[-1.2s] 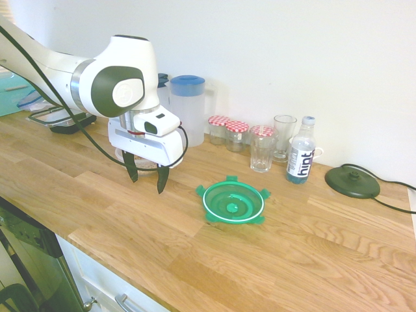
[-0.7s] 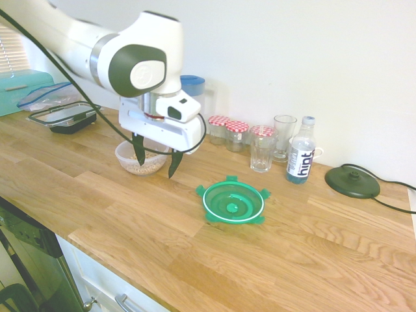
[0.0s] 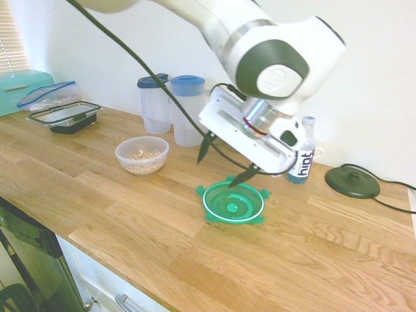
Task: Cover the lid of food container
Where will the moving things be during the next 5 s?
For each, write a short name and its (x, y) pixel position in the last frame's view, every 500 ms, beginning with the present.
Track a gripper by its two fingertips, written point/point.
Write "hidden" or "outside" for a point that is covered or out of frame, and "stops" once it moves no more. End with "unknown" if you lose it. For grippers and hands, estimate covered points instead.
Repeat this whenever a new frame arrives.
green plastic lid: (233, 202) (233, 202) (233, 202) (232, 201) (229, 201) (227, 199) (228, 182) (222, 146) (194, 130) (173, 125) (152, 119)
gripper: (233, 186)/(206, 165) (267, 211)/(243, 187) (259, 215)/(238, 192) (252, 215)/(233, 191) (245, 216)/(233, 200) (241, 219)/(235, 210) (246, 191)/(245, 190) (243, 137)/(242, 136) (204, 117)/(203, 117) (176, 106)/(176, 107) (133, 96)/(133, 97)

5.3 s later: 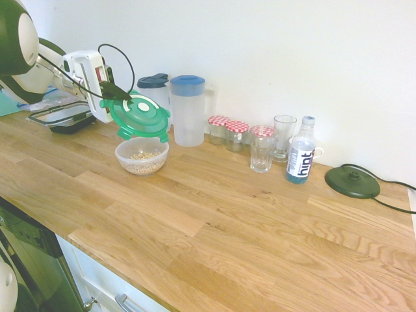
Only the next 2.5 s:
green plastic lid: (138, 116) (136, 126) (135, 137) (134, 141) (133, 143) (132, 145)
gripper: (130, 102)/(130, 103) (128, 116)/(128, 117) (127, 122)/(127, 123) (123, 124)/(124, 124) (120, 129)/(121, 139) (103, 119)/(99, 134)

